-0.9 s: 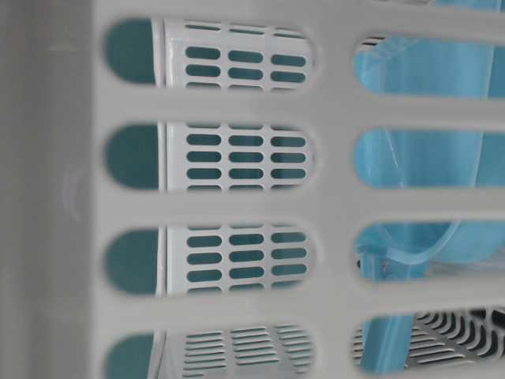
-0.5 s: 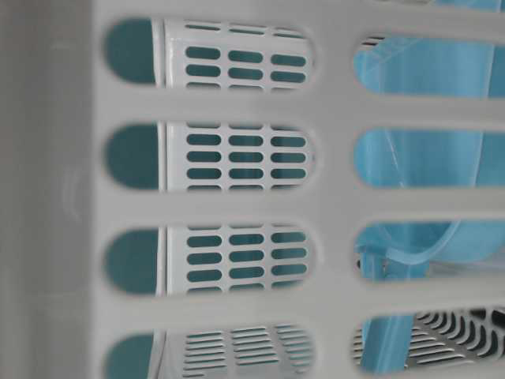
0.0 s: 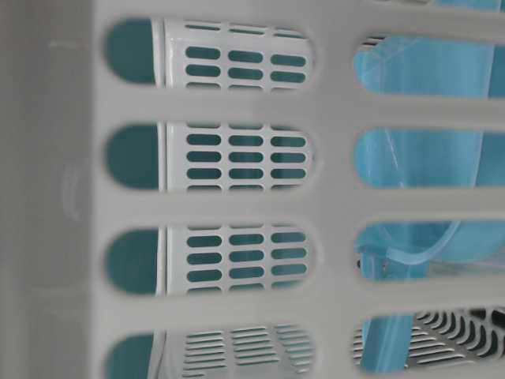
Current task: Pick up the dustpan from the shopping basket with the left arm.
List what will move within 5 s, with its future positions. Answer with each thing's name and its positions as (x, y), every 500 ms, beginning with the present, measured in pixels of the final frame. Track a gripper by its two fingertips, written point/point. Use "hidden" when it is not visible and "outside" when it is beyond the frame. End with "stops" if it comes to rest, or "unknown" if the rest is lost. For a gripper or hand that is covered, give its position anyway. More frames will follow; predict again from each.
blue plastic dustpan: (434, 146) (434, 146) (375, 164) (429, 166) (446, 172) (448, 174) (281, 165) hidden hidden hidden hidden
black robot gripper: outside (220, 239)/(223, 261) (375, 274)/(426, 317) (389, 271)/(389, 302) (352, 280)/(356, 316) (386, 287)/(449, 344) (295, 267)/(319, 296) outside outside outside outside

